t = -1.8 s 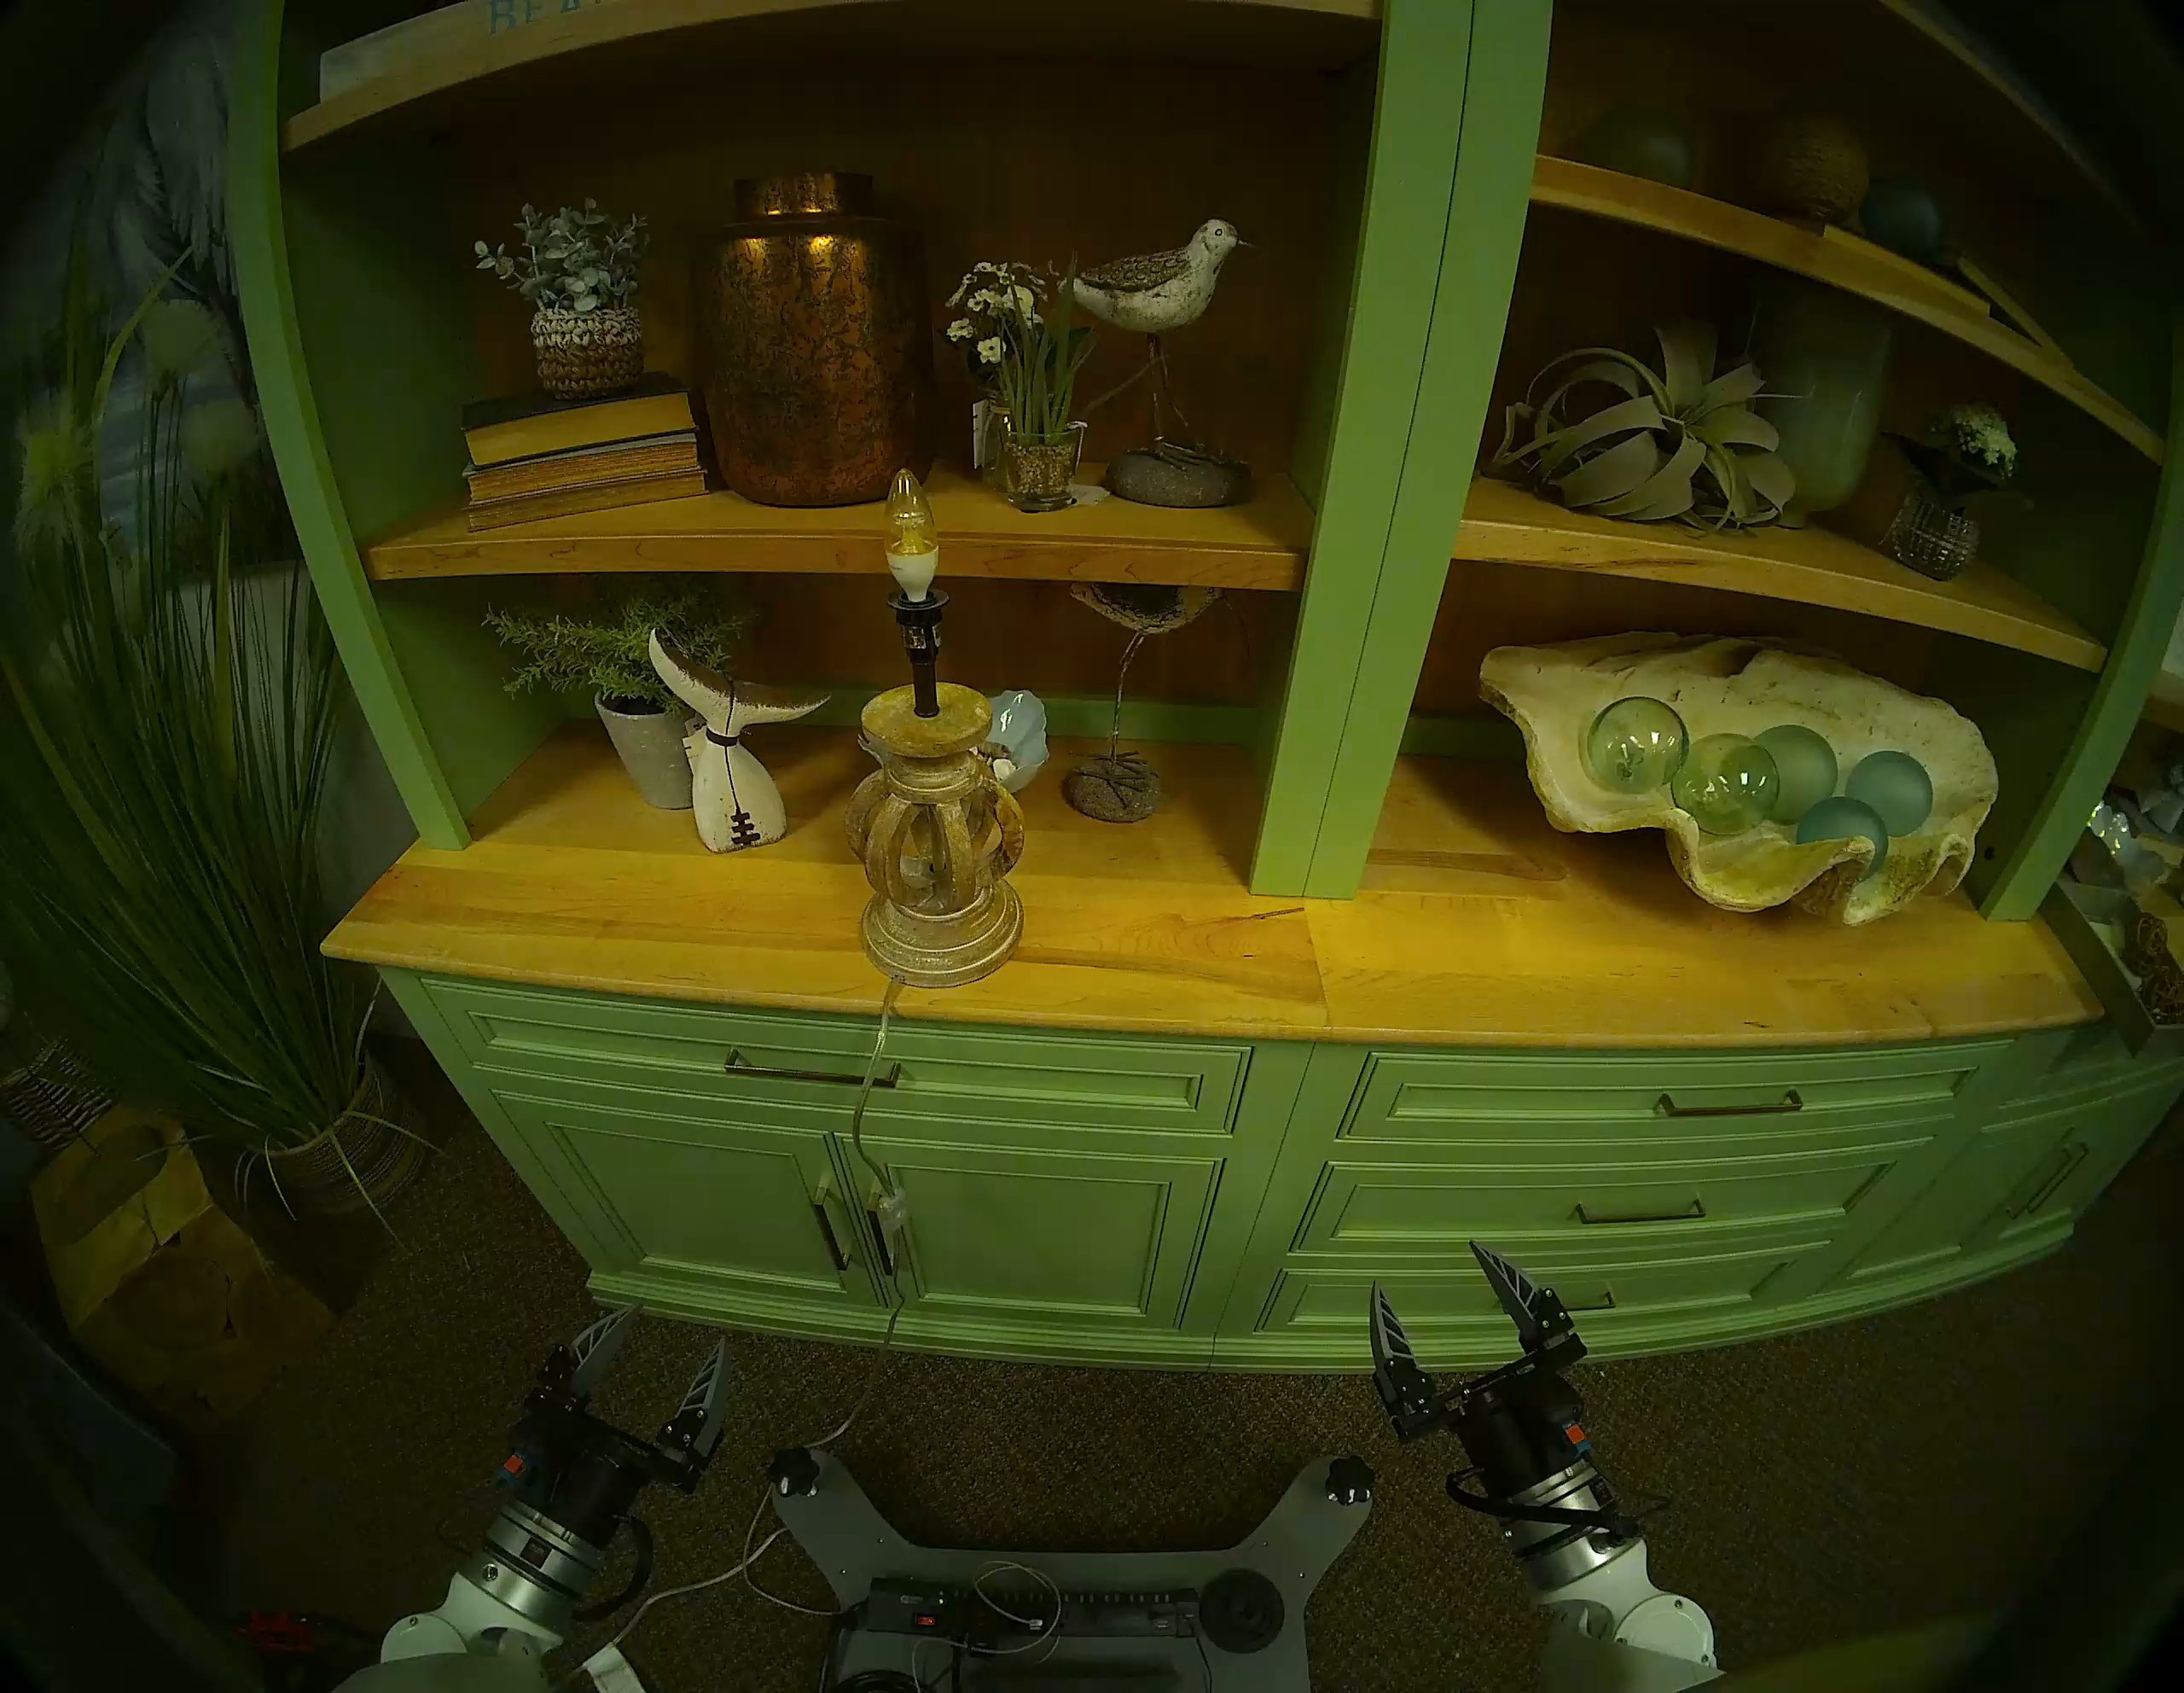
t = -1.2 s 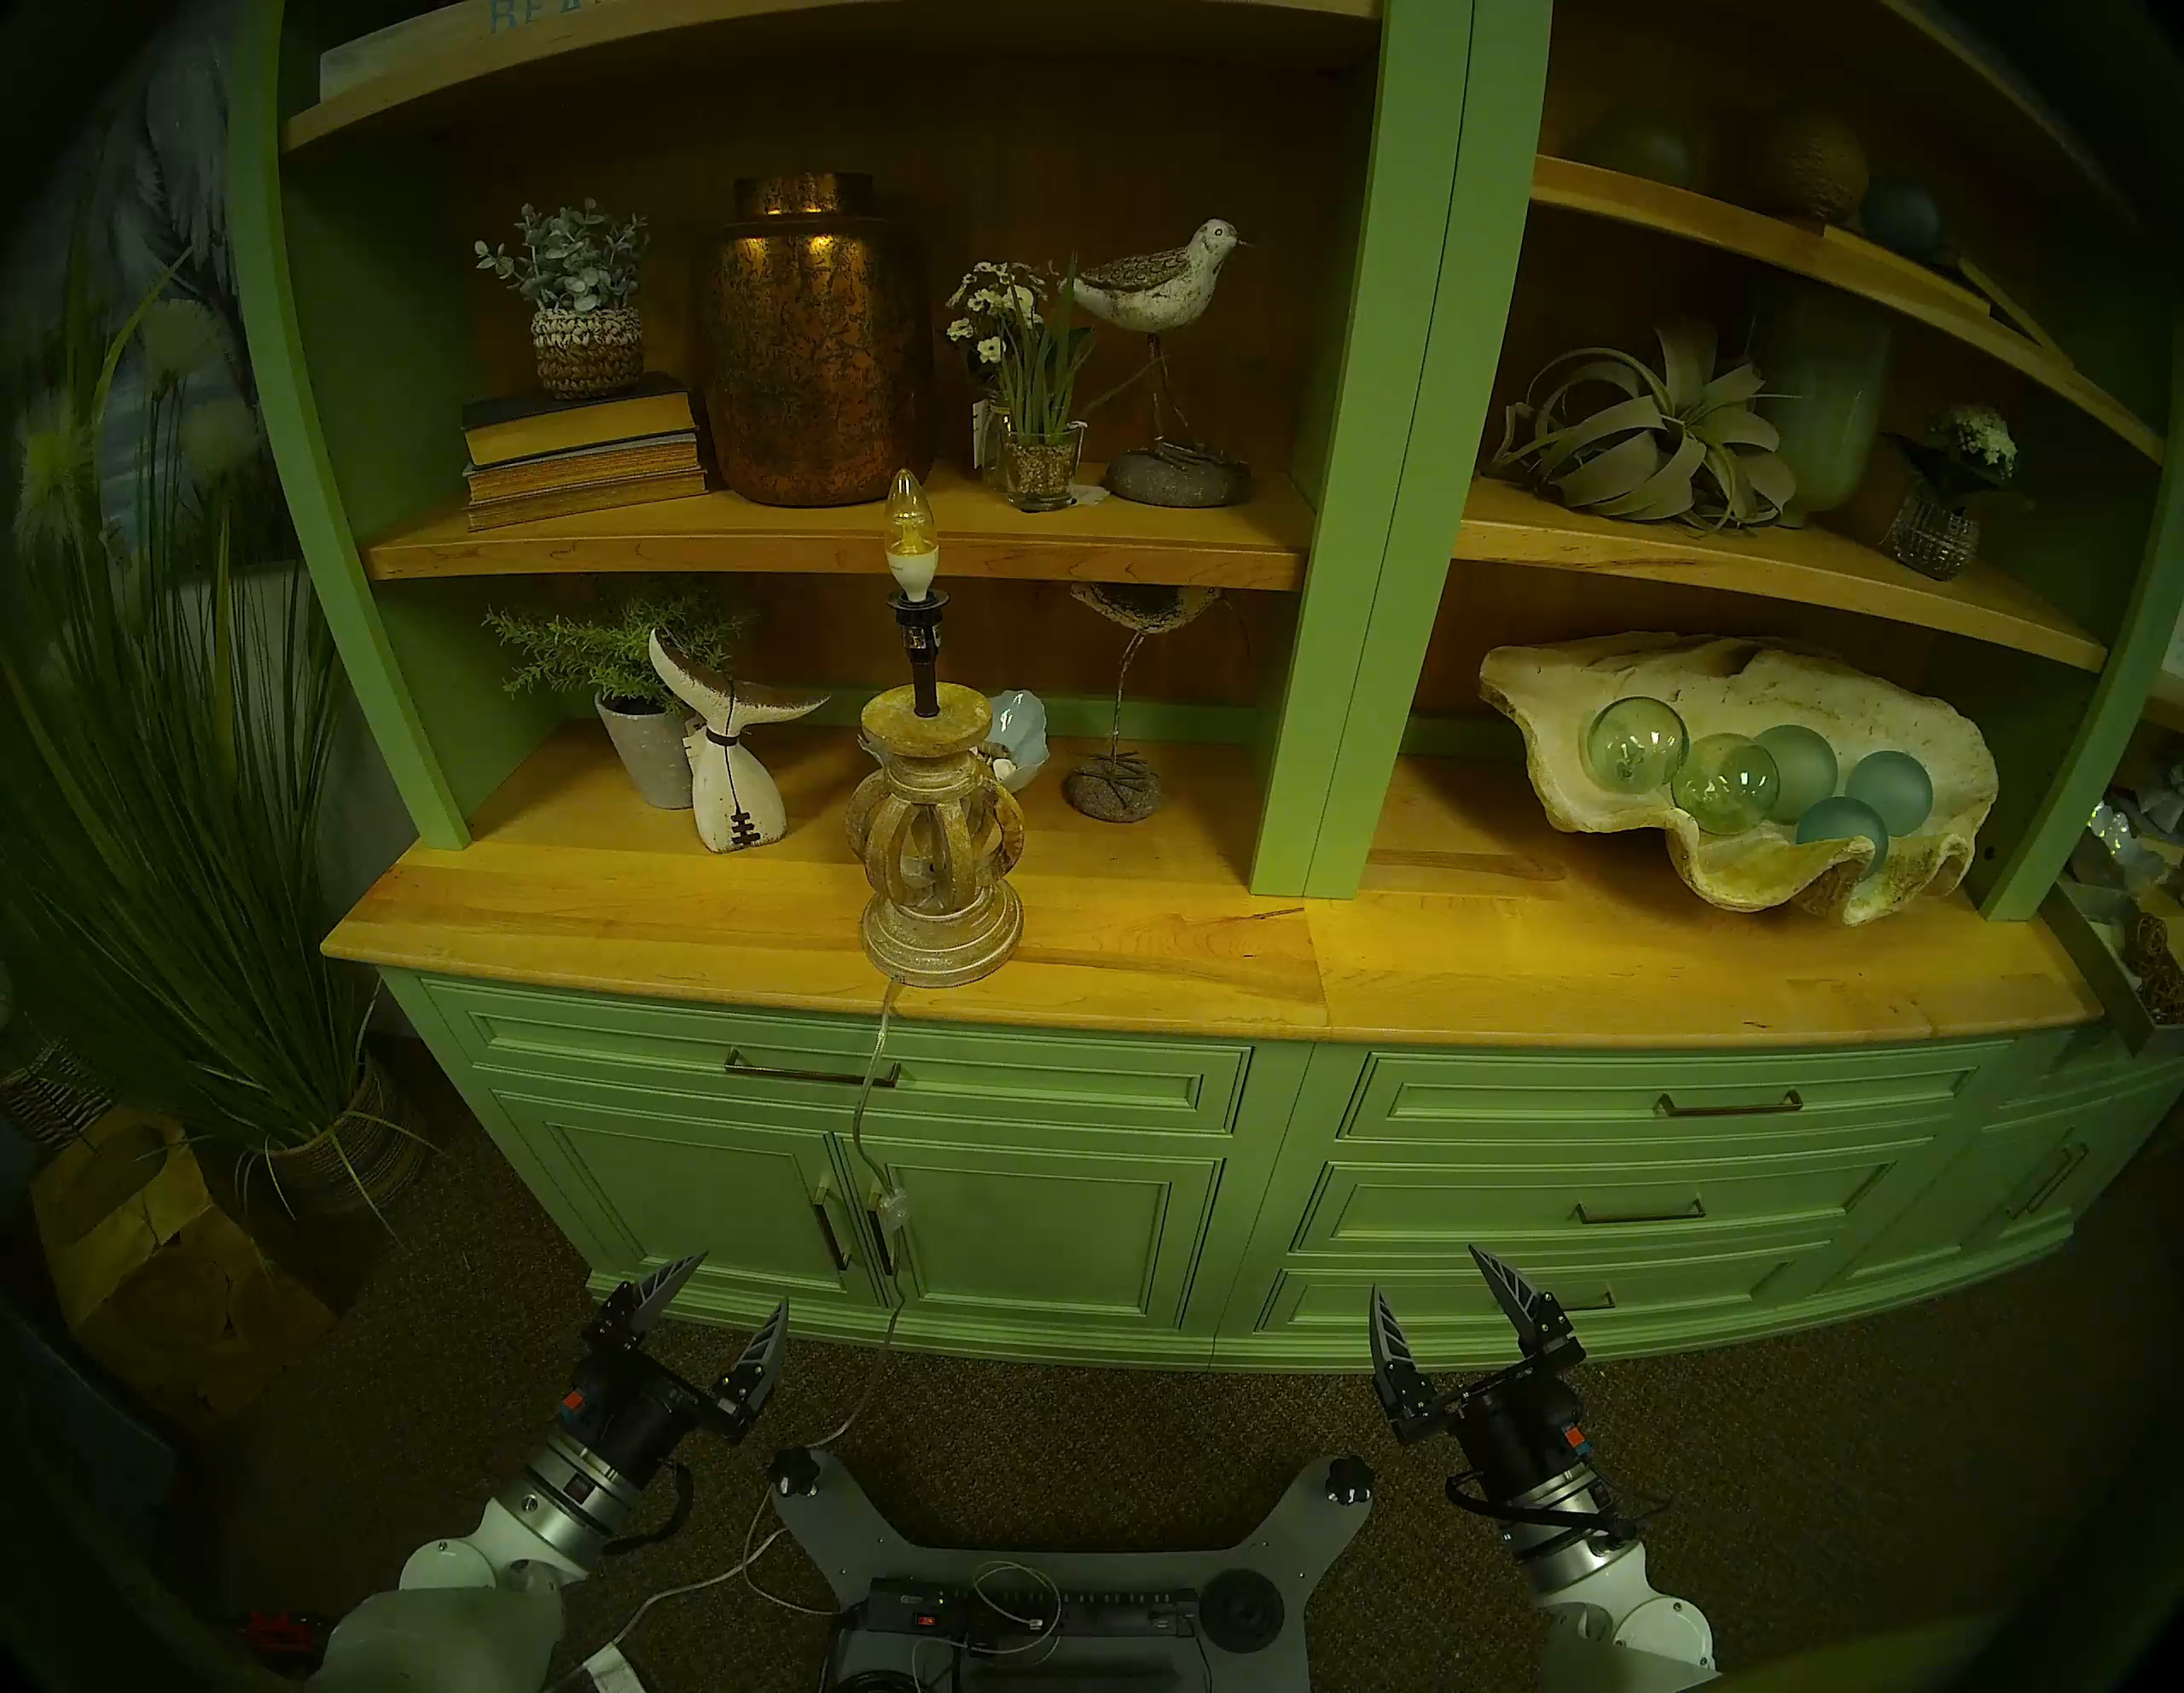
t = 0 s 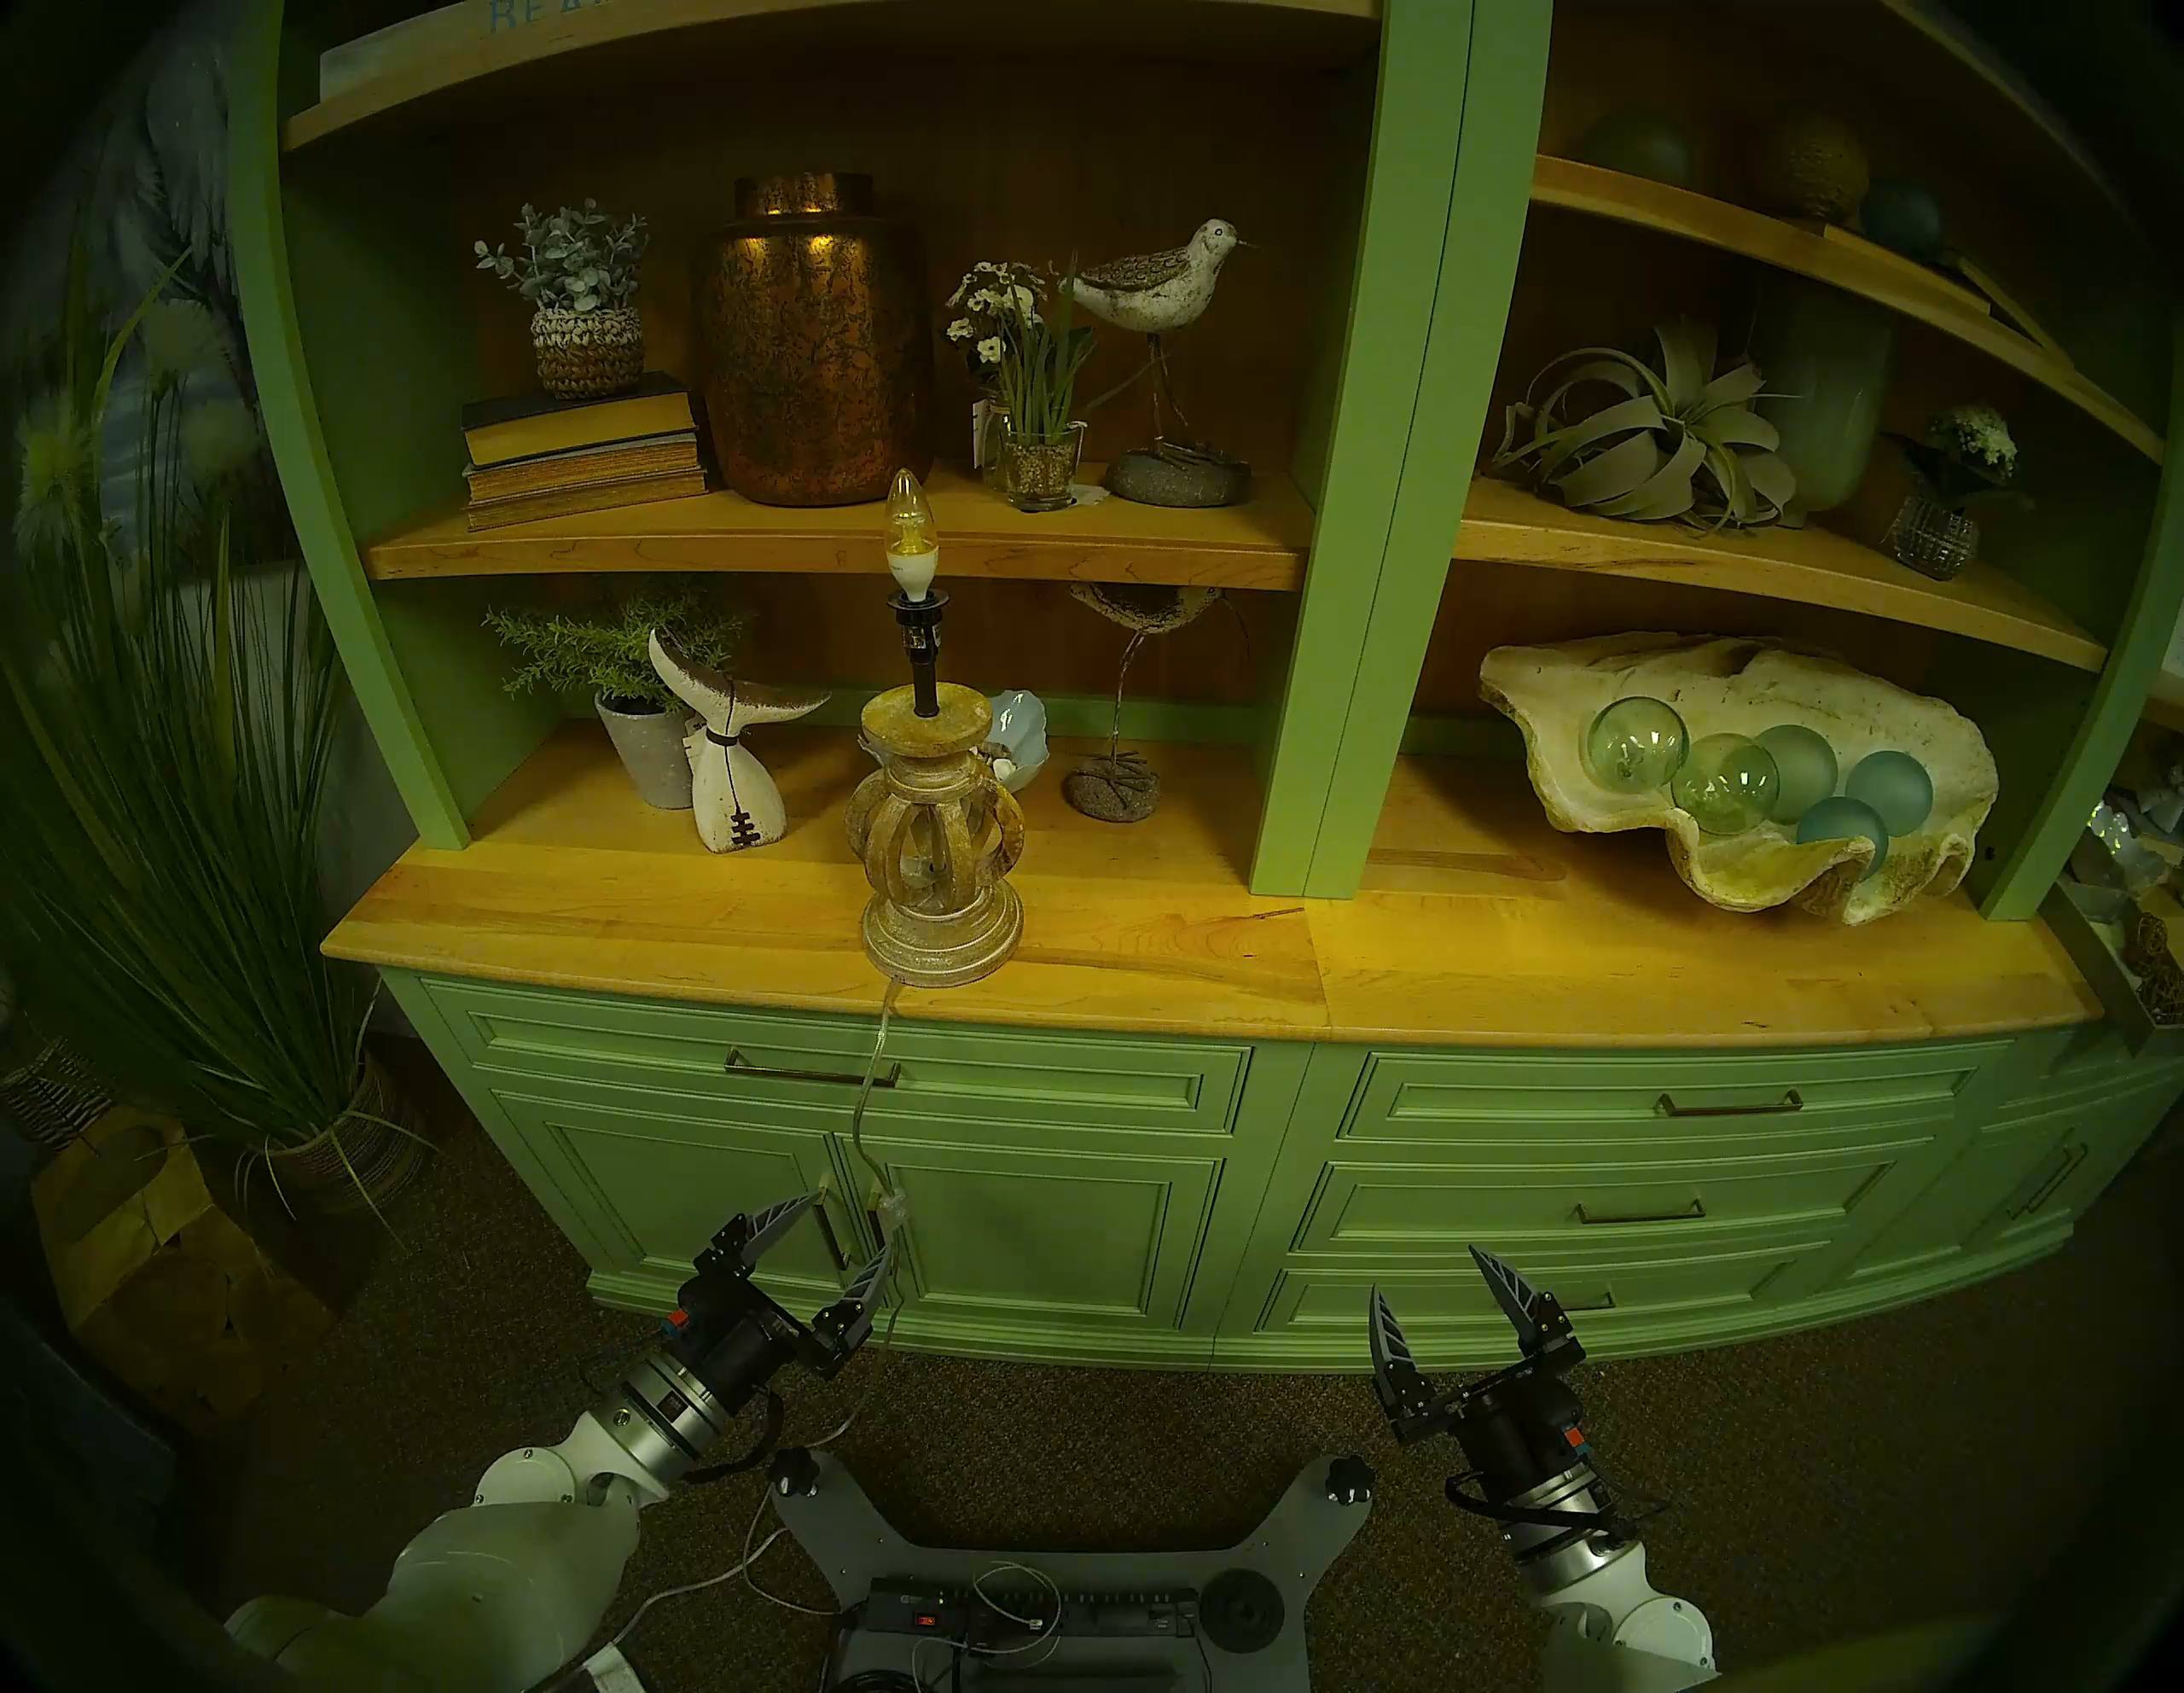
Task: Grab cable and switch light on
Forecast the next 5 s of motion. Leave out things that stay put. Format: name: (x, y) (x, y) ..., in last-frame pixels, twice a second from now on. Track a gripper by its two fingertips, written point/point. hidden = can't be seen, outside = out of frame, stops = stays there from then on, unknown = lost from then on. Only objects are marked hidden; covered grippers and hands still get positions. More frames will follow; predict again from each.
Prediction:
robot's left gripper: (783, 1225)/(852, 1274) (786, 1213)/(854, 1258) (815, 1216)/(881, 1258) (824, 1200)/(892, 1239) (838, 1179)/(907, 1217) (849, 1183)/(916, 1221) (866, 1184)/(907, 1204) (887, 1206)/(890, 1208) (888, 1212)/(891, 1213) (844, 1201)/(846, 1202) (841, 1162)/(843, 1163)

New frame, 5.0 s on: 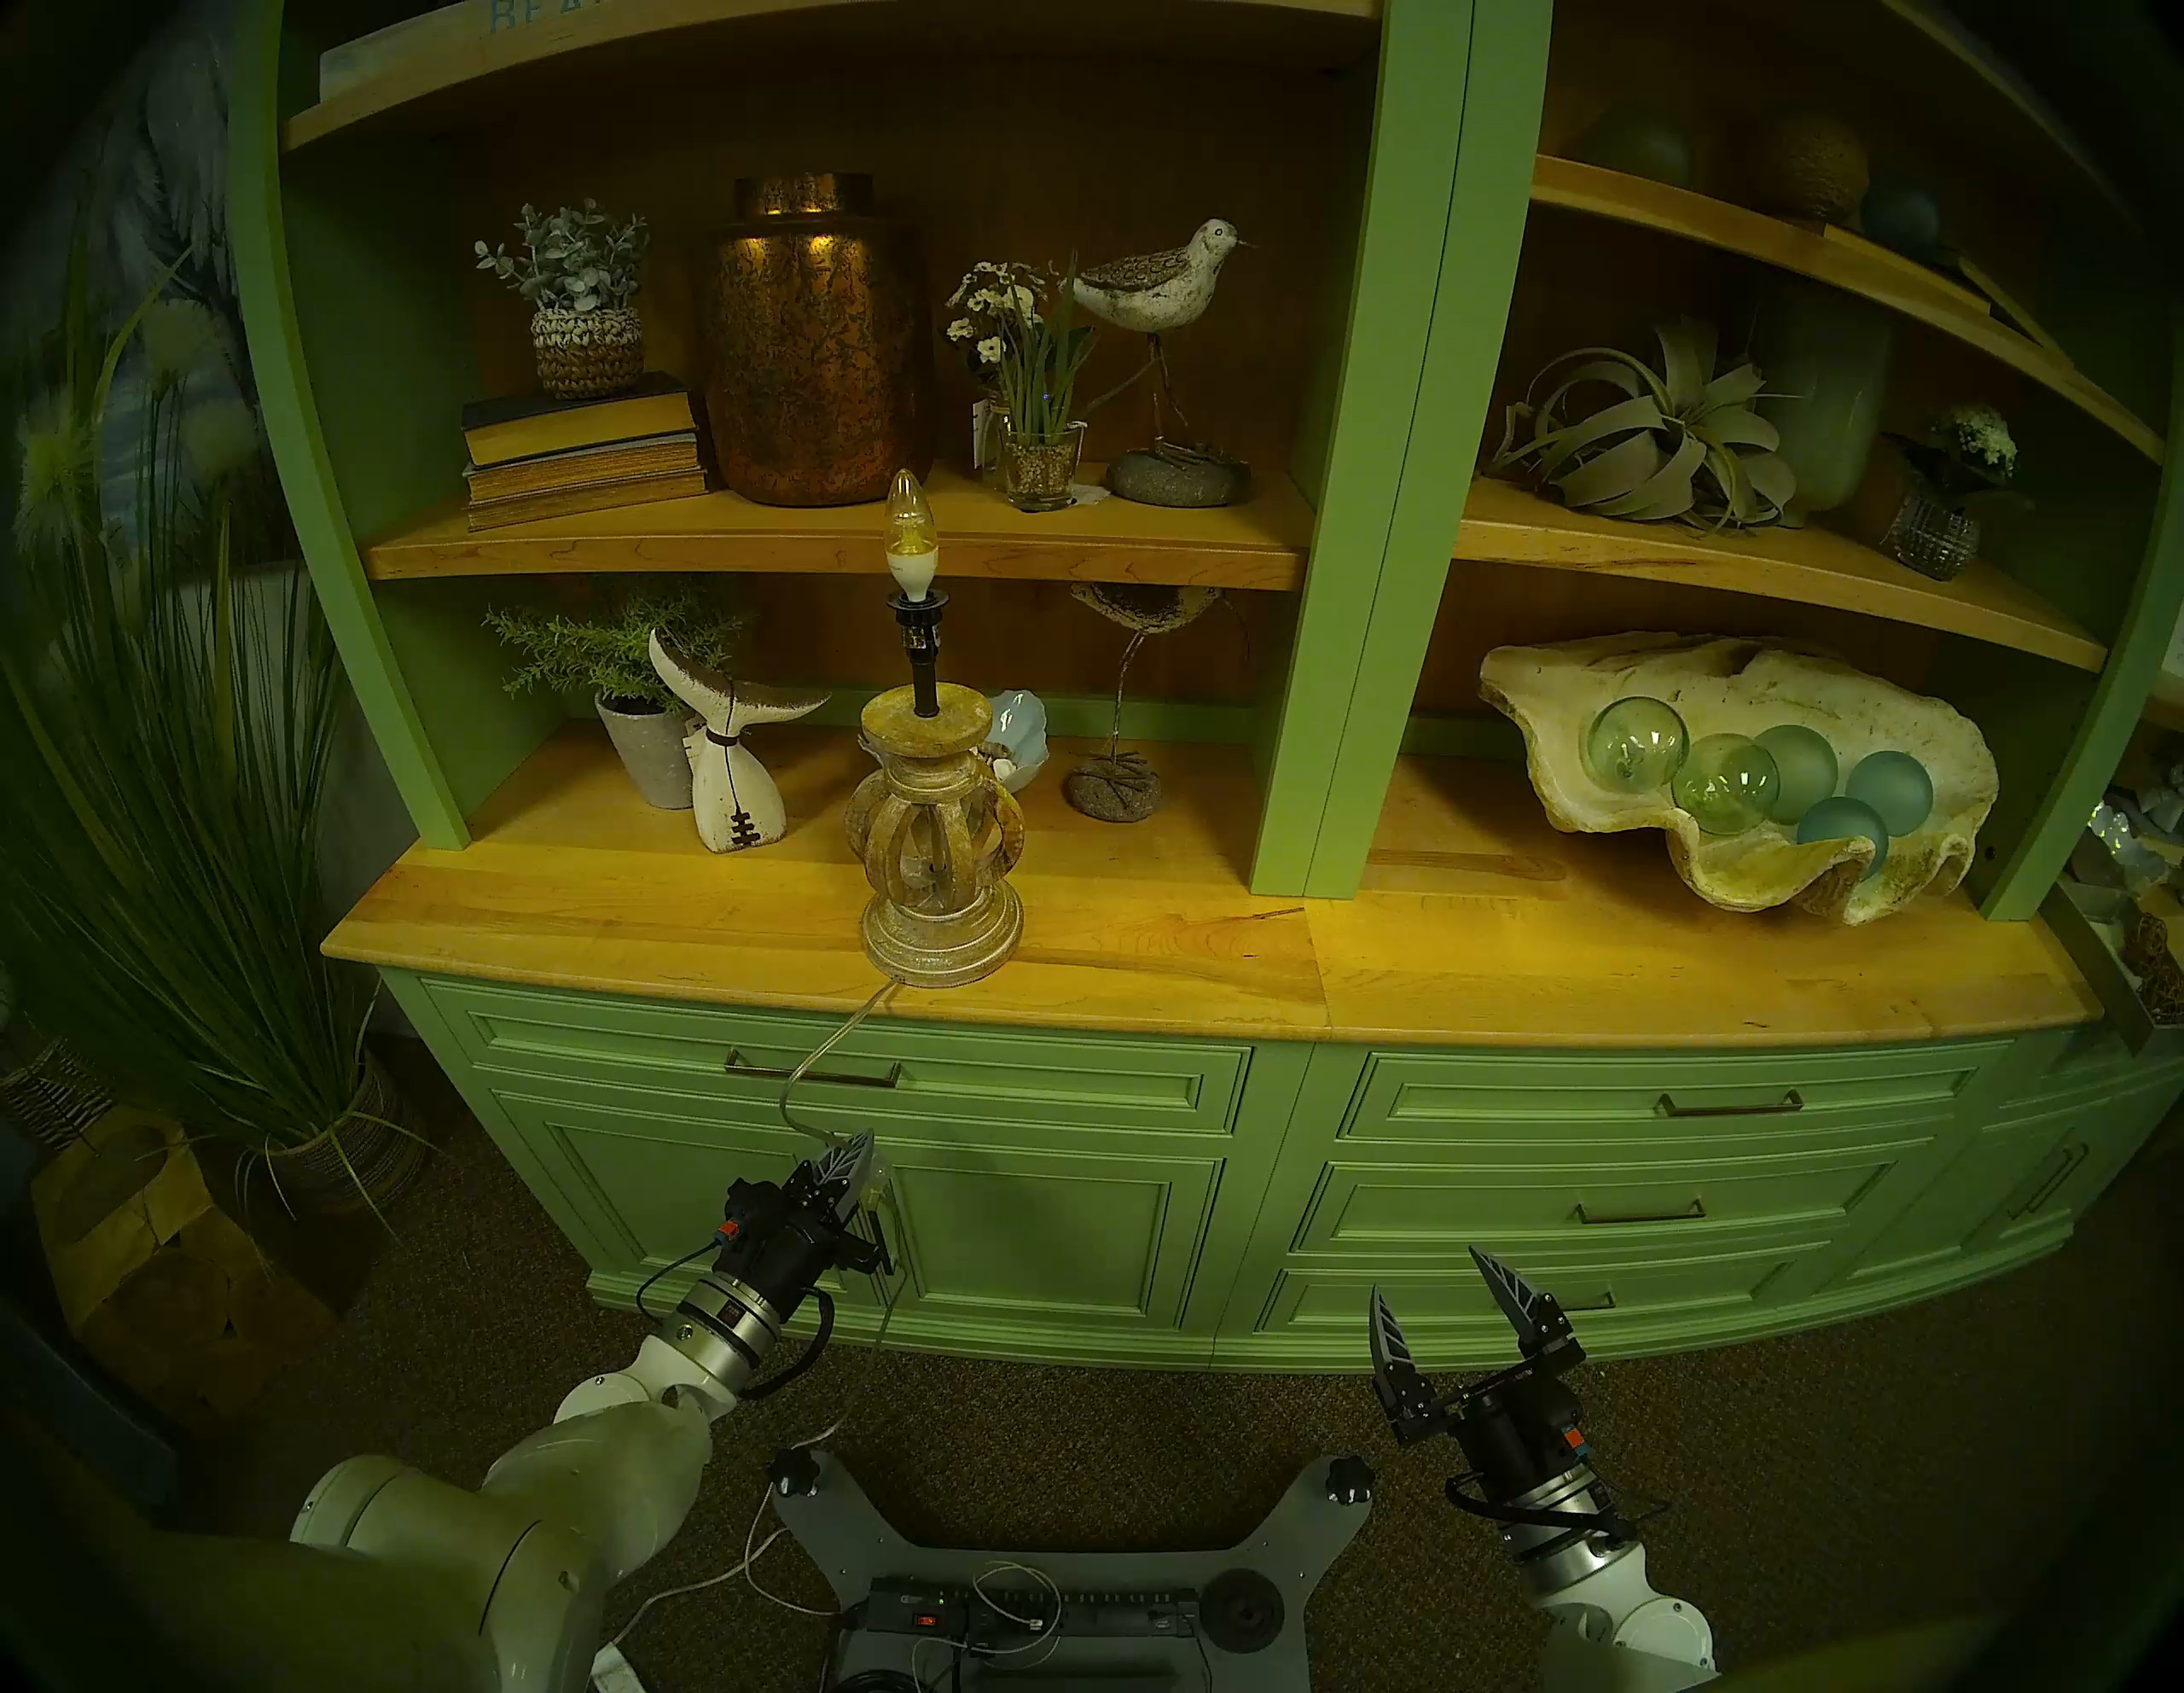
lamp cable with inline switch: (870, 1195) (865, 1192) (860, 1190) (855, 1188) (848, 1187) (839, 1184) (834, 1178) (841, 1161) stops
robot's left gripper: (841, 1162)/(843, 1163) (863, 1150)/(865, 1151) (884, 1169)/(886, 1170) (826, 1157)/(829, 1158) (818, 1164)/(821, 1166) (785, 1127)/(787, 1129) (800, 1139)/(803, 1142) (817, 1106)/(819, 1108) stops

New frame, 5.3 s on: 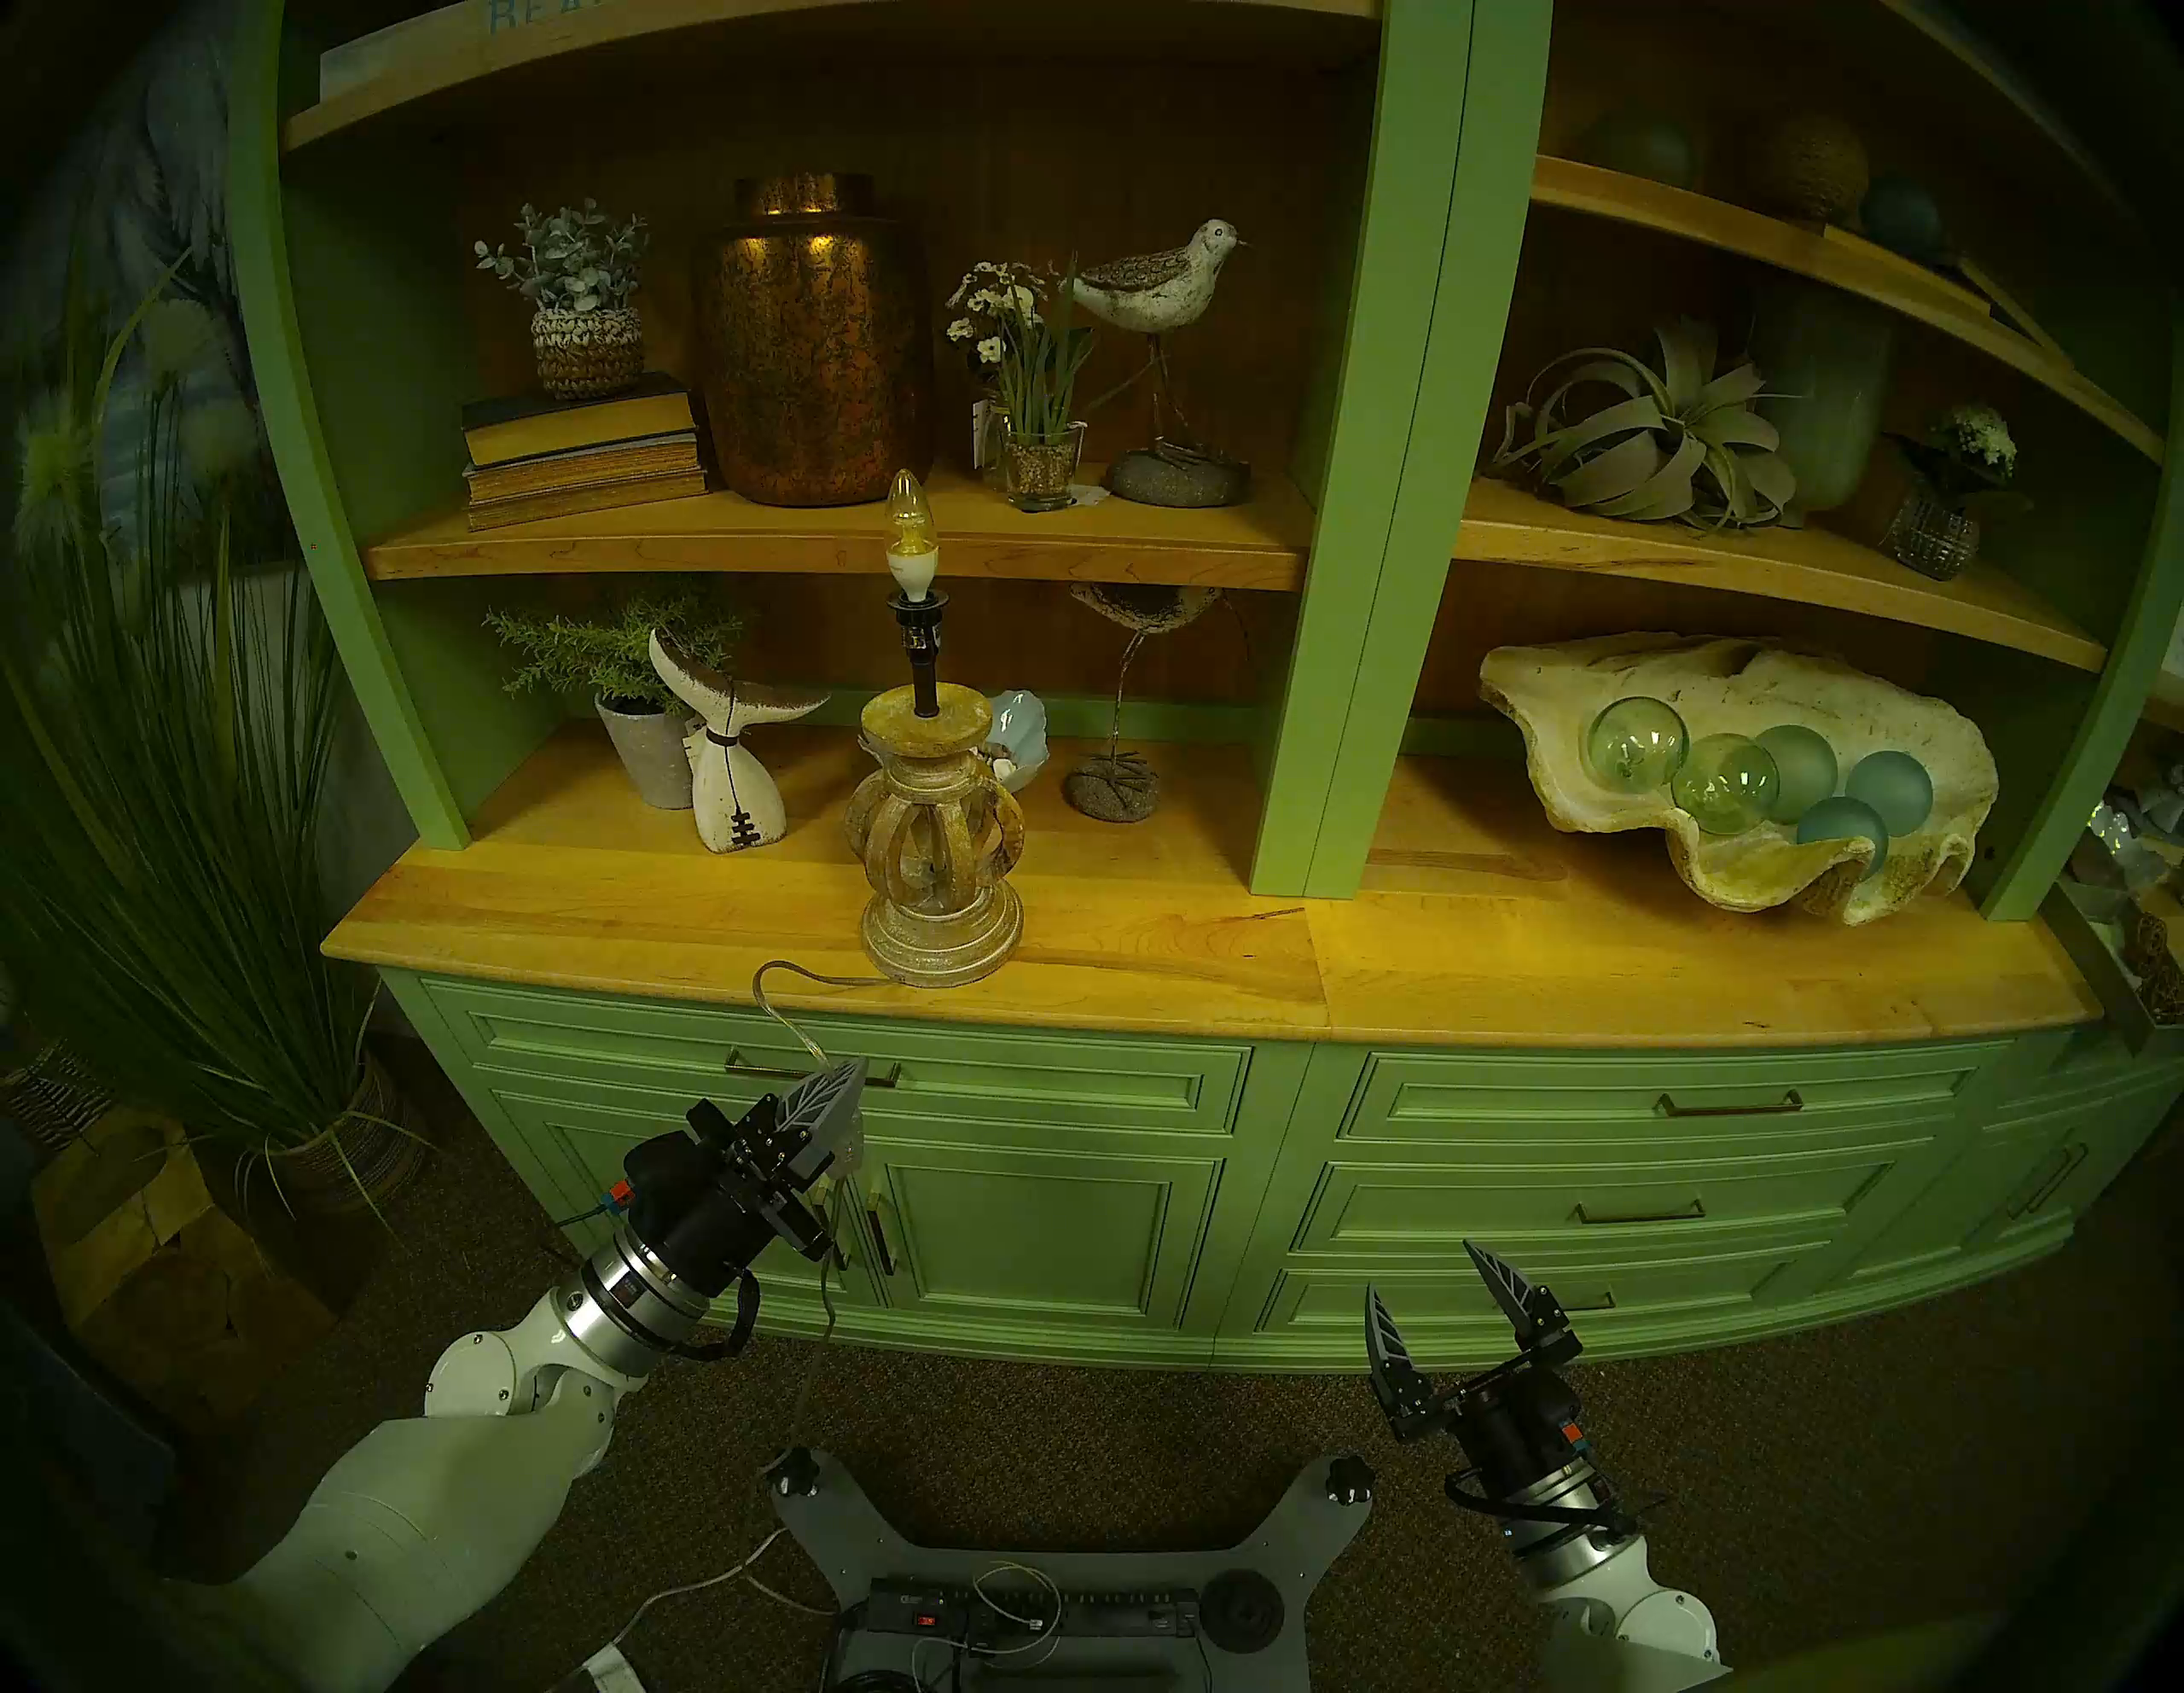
robot's right gripper: (1494, 1297)/(1404, 1338) (1433, 1156)/(1351, 1226) (1284, 1222)/(1243, 1336) (1217, 1184)/(1190, 1306) (1099, 1238)/(1067, 1353) (1051, 1145)/(1015, 1250) (1006, 1114)/(968, 1206) (973, 1124)/(941, 1217) (966, 1108)/(936, 1203) stops

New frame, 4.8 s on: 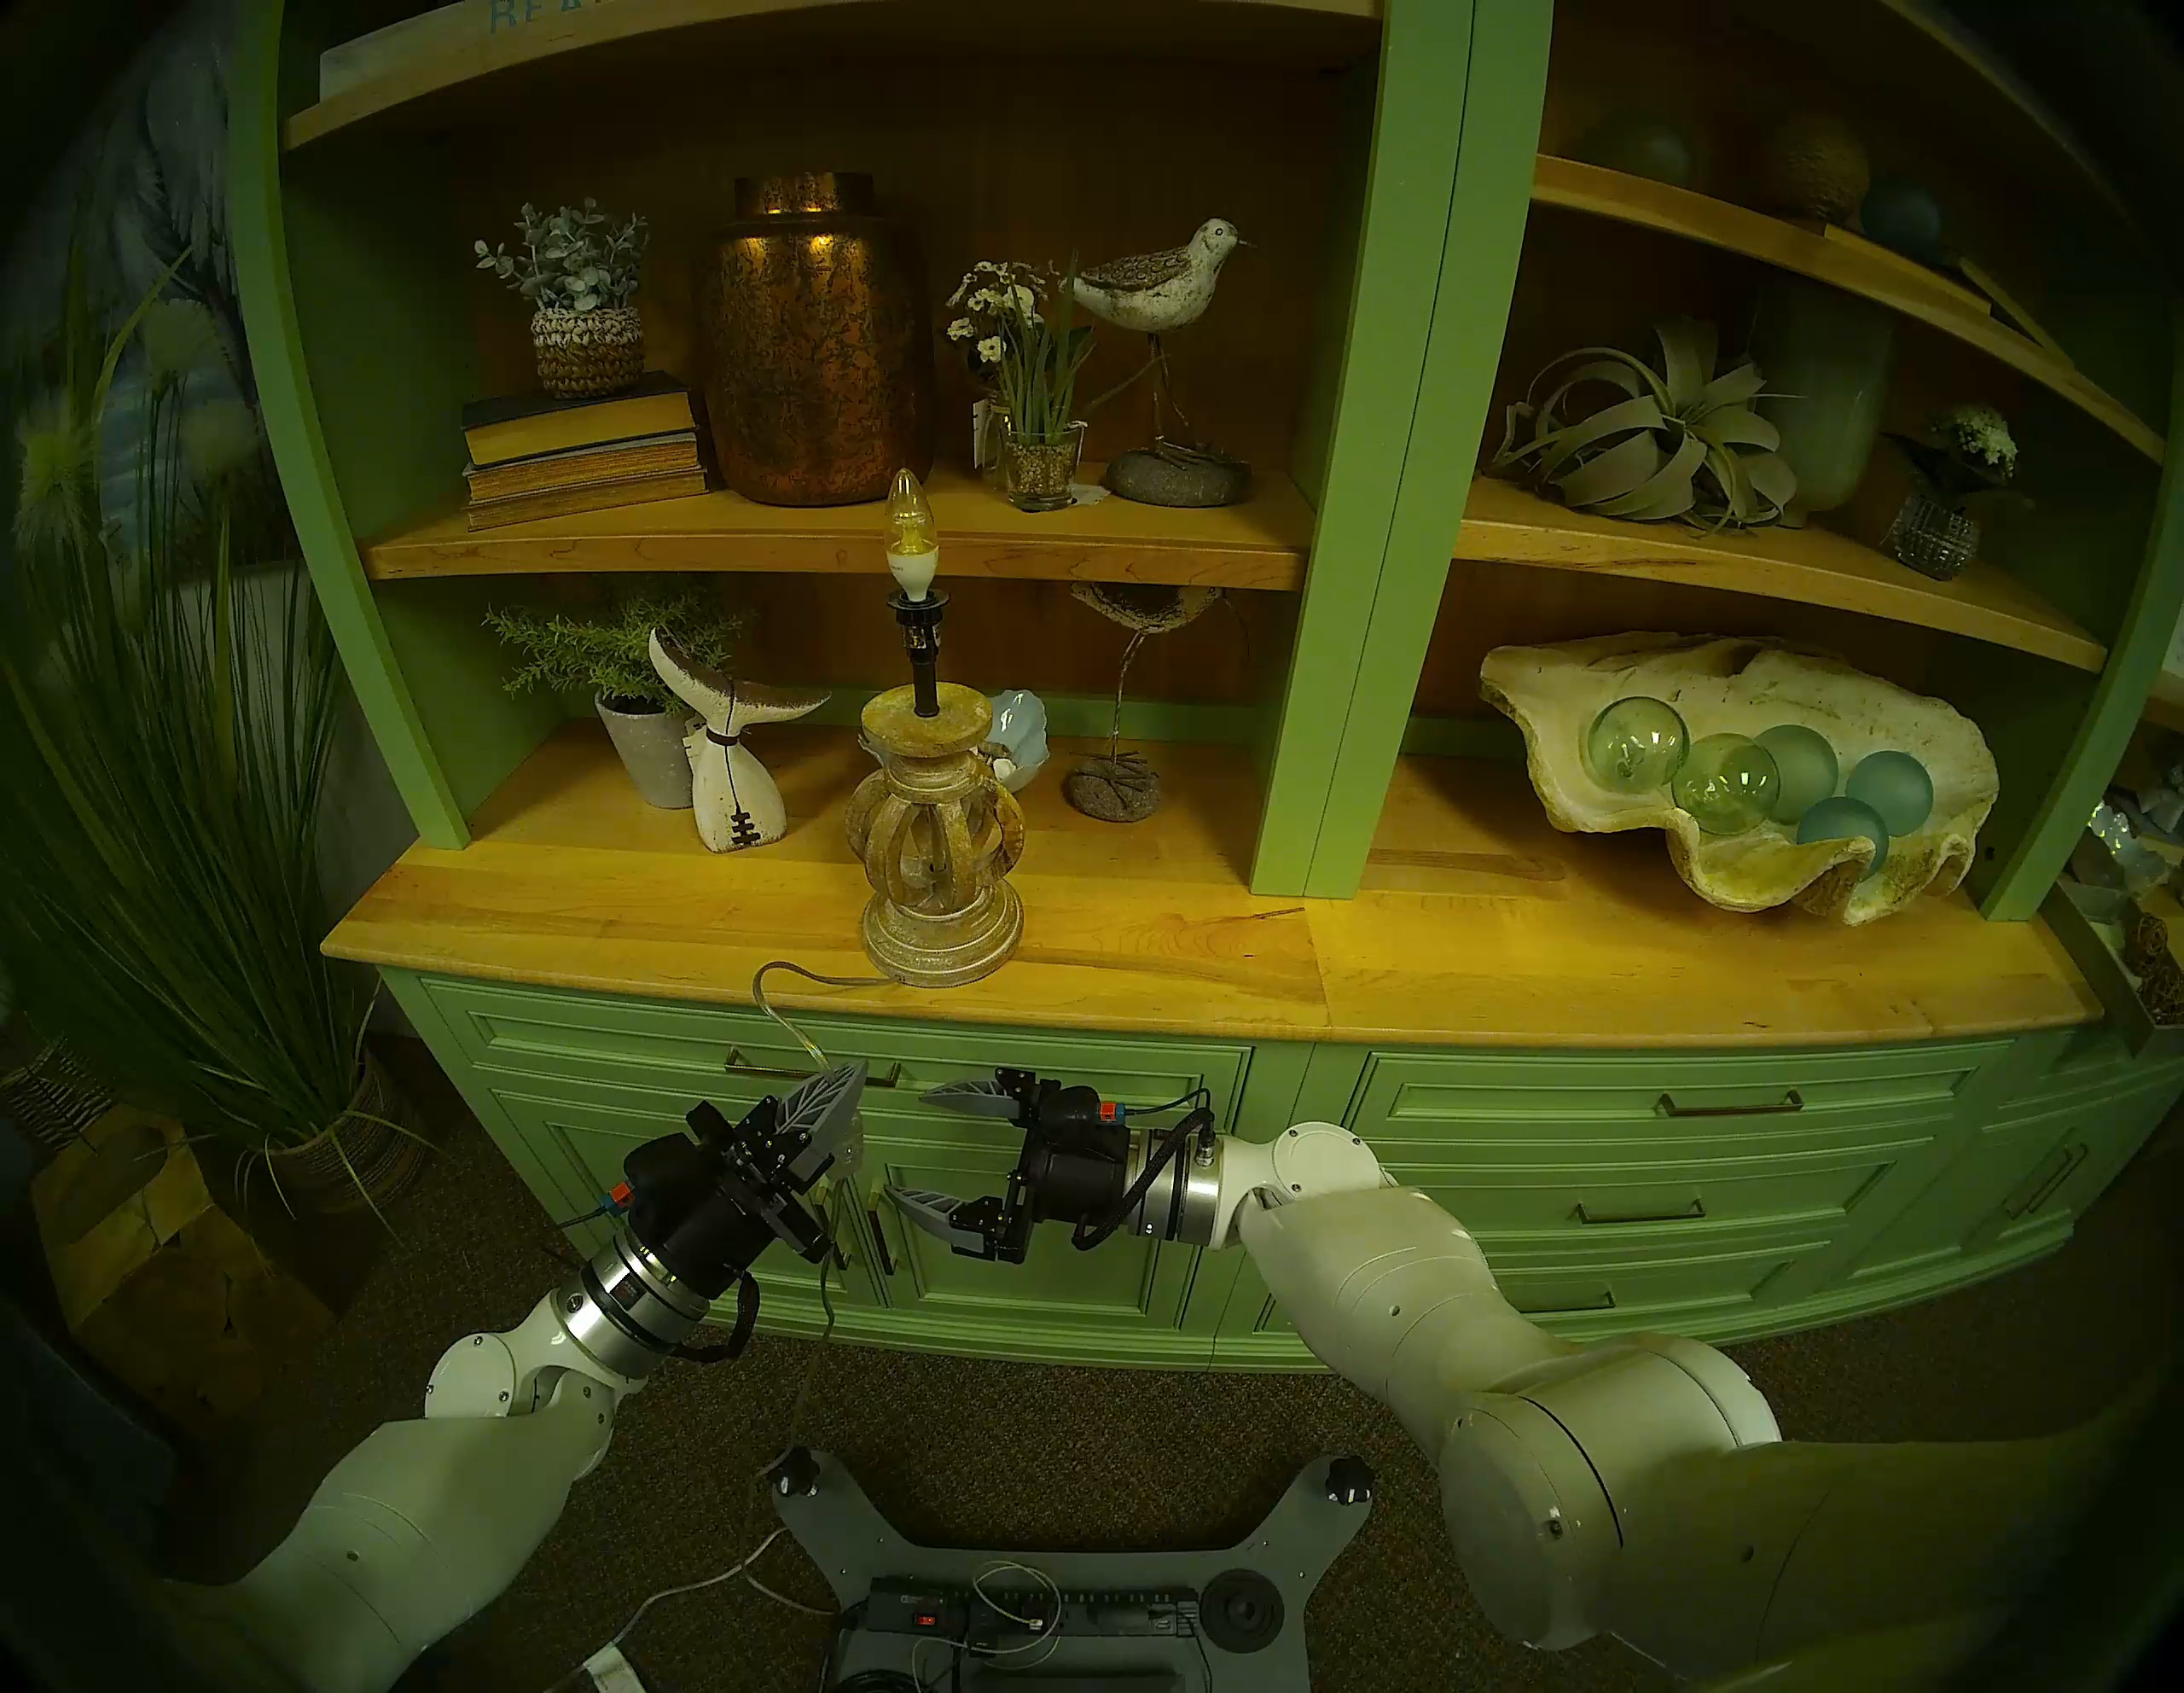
robot's right gripper: (970, 1118)/(944, 1202) (939, 1099)/(915, 1186) (920, 1141)/(904, 1231) (913, 1124)/(897, 1210) (904, 1117)/(893, 1165) (898, 1110)/(889, 1149) (889, 1115)/(875, 1185) (883, 1138)/(878, 1160) (910, 1112)/(895, 1200) (1025, 1115)/(1001, 1199) (1105, 1197)/(1071, 1282)

